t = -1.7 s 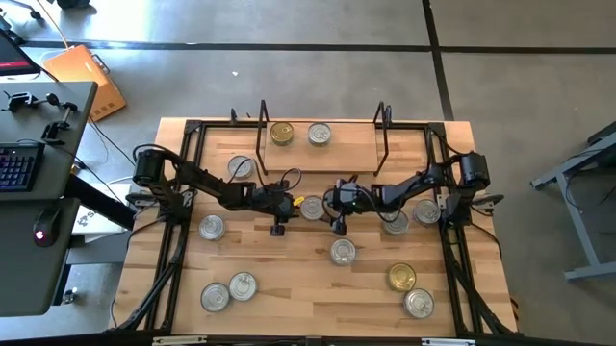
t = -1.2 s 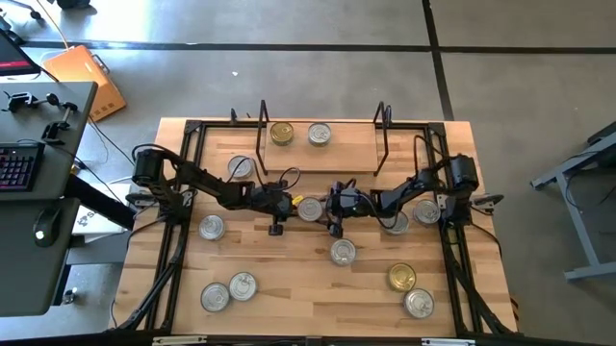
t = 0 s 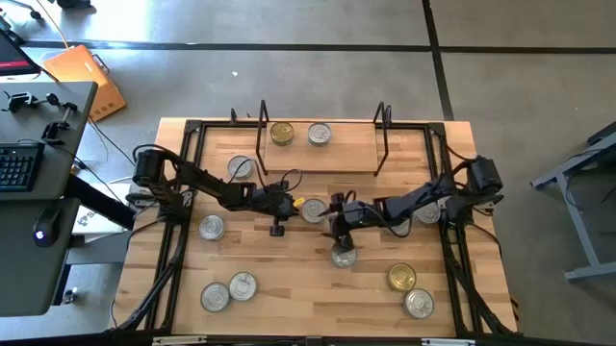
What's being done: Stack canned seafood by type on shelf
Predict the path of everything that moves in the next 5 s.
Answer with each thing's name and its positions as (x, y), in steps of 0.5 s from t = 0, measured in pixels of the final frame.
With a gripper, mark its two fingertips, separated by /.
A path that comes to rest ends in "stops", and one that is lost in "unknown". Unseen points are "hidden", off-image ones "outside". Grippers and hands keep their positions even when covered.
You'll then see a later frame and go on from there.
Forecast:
silver can: (314, 210) (313, 208) (312, 206) (312, 198) (321, 198) (329, 201) (328, 200) (329, 198) (329, 196) (332, 191) (337, 174)
robot's right gripper: (321, 233)/(318, 216) (318, 221)/(318, 219) (316, 225)/(314, 216) (319, 209)/(319, 208) (327, 211)/(327, 211) (333, 206)/(333, 206) (329, 216)/(327, 207) (328, 211)/(327, 210) (328, 207)/(328, 207) (331, 202)/(331, 202) (336, 184)/(336, 184)

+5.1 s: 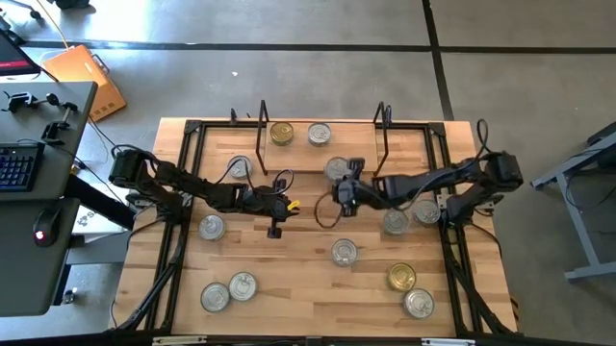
silver can: (338, 170) (345, 155) (350, 146) (351, 140) (355, 139) stops
robot's left gripper: (299, 211)/(299, 213) (299, 211)/(299, 213) (300, 211)/(300, 213) (300, 211)/(300, 213) (300, 211)/(300, 213) (300, 212)/(300, 214) (300, 209)/(300, 211) (288, 196)/(288, 198) (277, 185)/(278, 188) (279, 222)/(280, 225) (300, 232)/(301, 235)
robot's right gripper: (337, 180)/(337, 180) (345, 161)/(345, 161) (351, 150)/(351, 150) (350, 144)/(350, 144) (355, 144)/(355, 143) (355, 147)/(356, 141) (324, 165)/(325, 160) (324, 205)/(324, 201) (315, 208)/(314, 204) (330, 250)/(330, 246) (396, 283)/(397, 278)

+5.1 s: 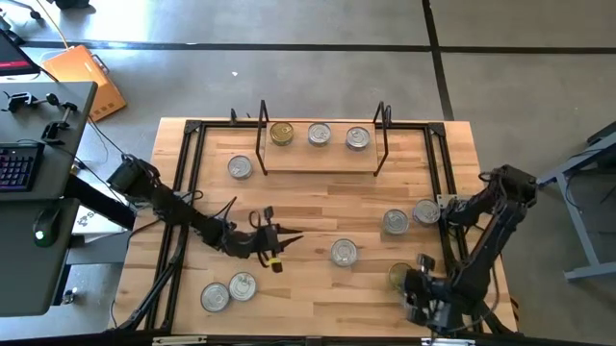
gold can: (401, 278) (399, 276) (390, 268) (383, 256) (378, 241) (362, 226) (333, 205) (302, 176) (287, 161) (283, 158) (282, 156)
robot's left gripper: (302, 233)/(303, 236) (304, 232)/(304, 235) (304, 232)/(304, 235) (304, 233)/(305, 235) (306, 233)/(306, 236) (306, 233)/(306, 236) (296, 230)/(297, 233) (268, 227)/(269, 230) stops
robot's right gripper: (399, 291)/(400, 283) (392, 291)/(393, 281) (385, 278)/(385, 277) (378, 266)/(378, 266) (371, 251)/(371, 251) (358, 233)/(358, 233) (330, 219)/(330, 219) (296, 185)/(296, 185) (279, 170)/(279, 170) (278, 166)/(278, 166) (277, 166)/(278, 163)

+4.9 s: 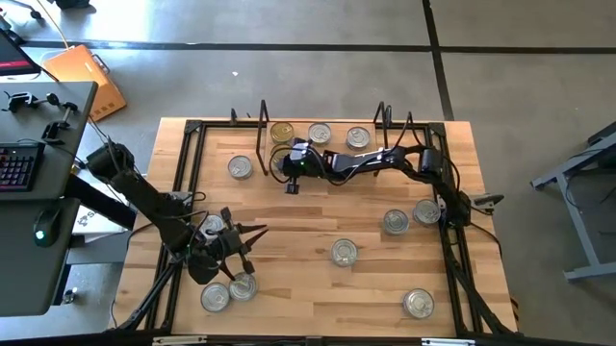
silver can: (243, 286) (243, 286) (243, 286) (243, 286) (243, 286) (243, 286) (243, 286) hidden (244, 285) (253, 273) (267, 249)
robot's left gripper: (267, 226)/(268, 229) (267, 226)/(268, 229) (267, 230)/(269, 233) (274, 221)/(275, 223) (284, 207)/(285, 209) (298, 220)/(299, 223) (284, 261)/(284, 261) (250, 296)/(250, 296) (245, 295)/(247, 306) (255, 279)/(255, 287) (266, 258)/(266, 259)
robot's right gripper: (278, 165)/(278, 164) (277, 165)/(280, 155) (283, 185)/(283, 178) (323, 235)/(323, 234) (340, 250)/(340, 249) (359, 247)/(359, 246) (356, 240)/(357, 240) (341, 226)/(341, 226) (332, 221)/(332, 221) (332, 222)/(332, 221) (334, 232)/(334, 232)

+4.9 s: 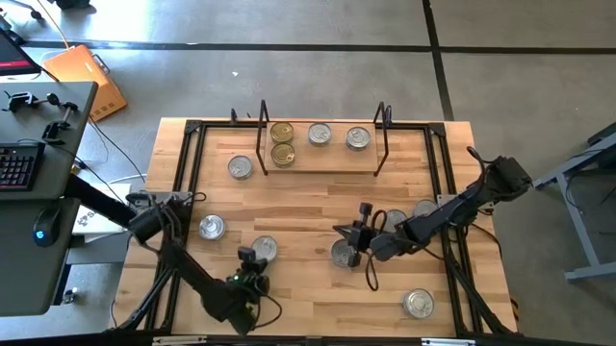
silver can: (264, 250) (280, 244) (308, 219) (325, 177) (321, 159) stops
robot's left gripper: (264, 260)/(265, 262) (273, 258)/(273, 258) (308, 233)/(308, 233) (326, 180)/(326, 180) (321, 171)/(321, 171) (319, 166)/(319, 166) (321, 163)/(321, 168) (329, 168)/(329, 174) (321, 213)/(321, 220) (307, 223)/(308, 230) (310, 222)/(311, 229)
robot's right gripper: (333, 227)/(333, 227) (341, 243)/(341, 243) (350, 252)/(350, 252) (357, 255)/(357, 255) (358, 254)/(358, 253) (358, 254)/(358, 253) (358, 254)/(358, 253) (359, 250)/(359, 250) (380, 247)/(380, 246) (407, 255)/(407, 255) (421, 237)/(421, 237)

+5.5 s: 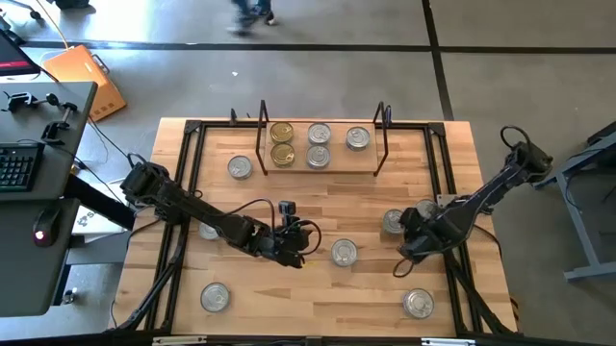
silver can: (426, 212) hidden hidden (414, 209) (395, 205) (361, 203) (347, 206) (347, 205) (352, 205) (353, 199) (350, 195)
robot's right gripper: (408, 232)/(410, 230) (411, 223)/(418, 214) (418, 219)/(421, 214) (420, 215)/(420, 215) (399, 211)/(399, 211) (368, 207)/(368, 207) (350, 224)/(350, 216) (343, 218)/(344, 212) (351, 216)/(351, 216) (351, 209)/(351, 209) (345, 186)/(345, 186)

